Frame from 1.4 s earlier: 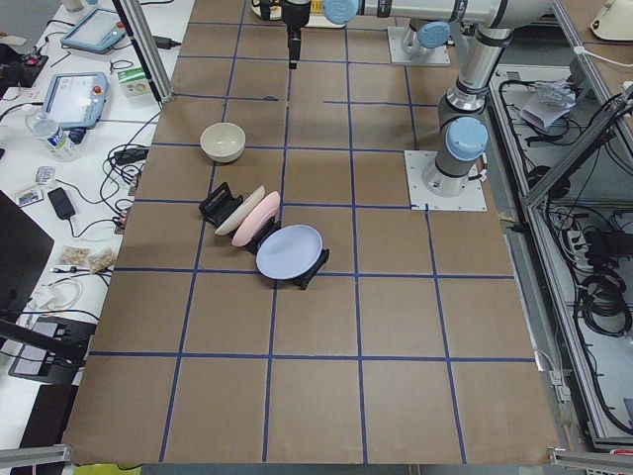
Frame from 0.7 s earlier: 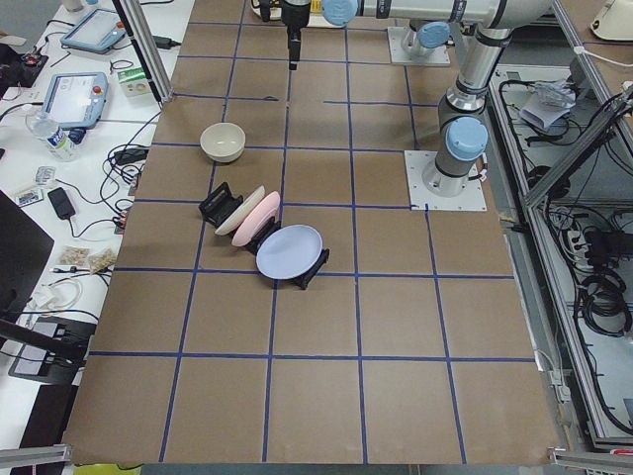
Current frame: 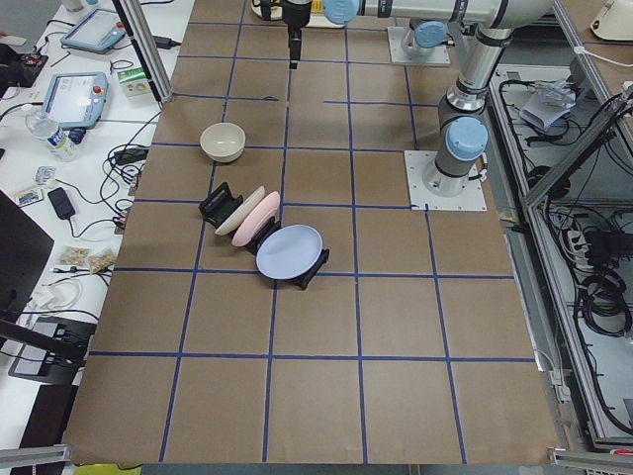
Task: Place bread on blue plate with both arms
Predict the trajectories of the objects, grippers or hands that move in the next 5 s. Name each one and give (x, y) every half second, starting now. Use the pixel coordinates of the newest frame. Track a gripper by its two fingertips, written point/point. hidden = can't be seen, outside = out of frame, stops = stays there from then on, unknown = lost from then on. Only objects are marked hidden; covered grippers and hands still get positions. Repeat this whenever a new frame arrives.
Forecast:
robot's left gripper: (293, 70)/(292, 51) (293, 69)/(292, 50) (295, 68)/(293, 49) (294, 70)/(293, 51) (291, 72)/(292, 52) (288, 94)/(289, 76) (308, 162)/(295, 142) (310, 234)/(292, 213) (313, 272)/(294, 252) (313, 277)/(301, 265) (307, 272)/(307, 272)
robot's right gripper: outside outside outside outside (317, 5)/outside (321, 11)/(320, 1) (322, 14)/(321, 4) (322, 14)/(321, 5) (325, 13)/(324, 7) (323, 6)/(323, 4) (321, 1)/outside

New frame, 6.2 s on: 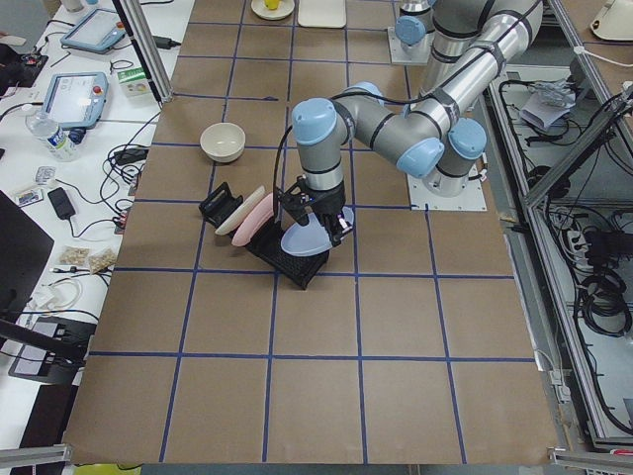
blue plate: (316, 232) (302, 168) (287, 105) (281, 77) (285, 87) (288, 95) stops
yellow ridged bread: hidden hidden hidden hidden hidden hidden hidden (295, 61) (294, 73) (294, 88) (292, 93)
robot's left gripper: (335, 245)/(335, 245) (323, 188)/(323, 188) (291, 116)/(291, 116) (280, 88)/(280, 88) (280, 103)/(280, 103) (284, 113)/(284, 112) (271, 106)/(274, 93) (283, 88)/(287, 69) (302, 83)/(303, 65) (276, 75)/(276, 56) (273, 67)/(275, 49)
robot's right gripper: outside outside outside outside outside (303, 2)/(303, 0) (298, 27)/(298, 26) (295, 59)/(295, 58) (295, 83)/(295, 82) (293, 94)/(293, 90) (284, 80)/(286, 69)

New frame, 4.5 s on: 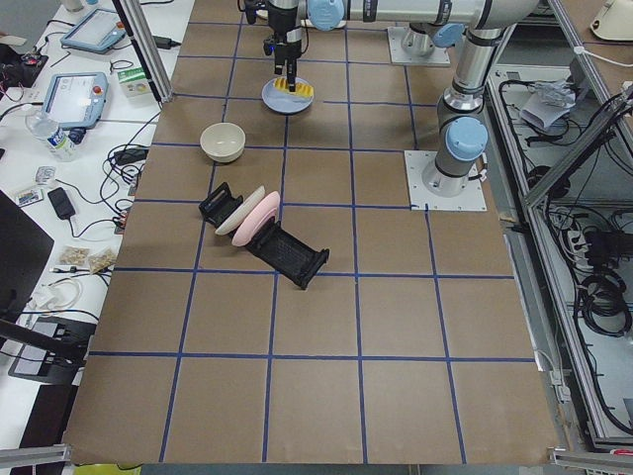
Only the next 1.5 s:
robot's left gripper: (277, 75)/(277, 57) (272, 68)/(275, 49) (279, 68)/(282, 50) (288, 63)/(290, 45)
robot's right gripper: (293, 94)/(294, 90) (284, 81)/(286, 71) (279, 24)/(281, 13) outside

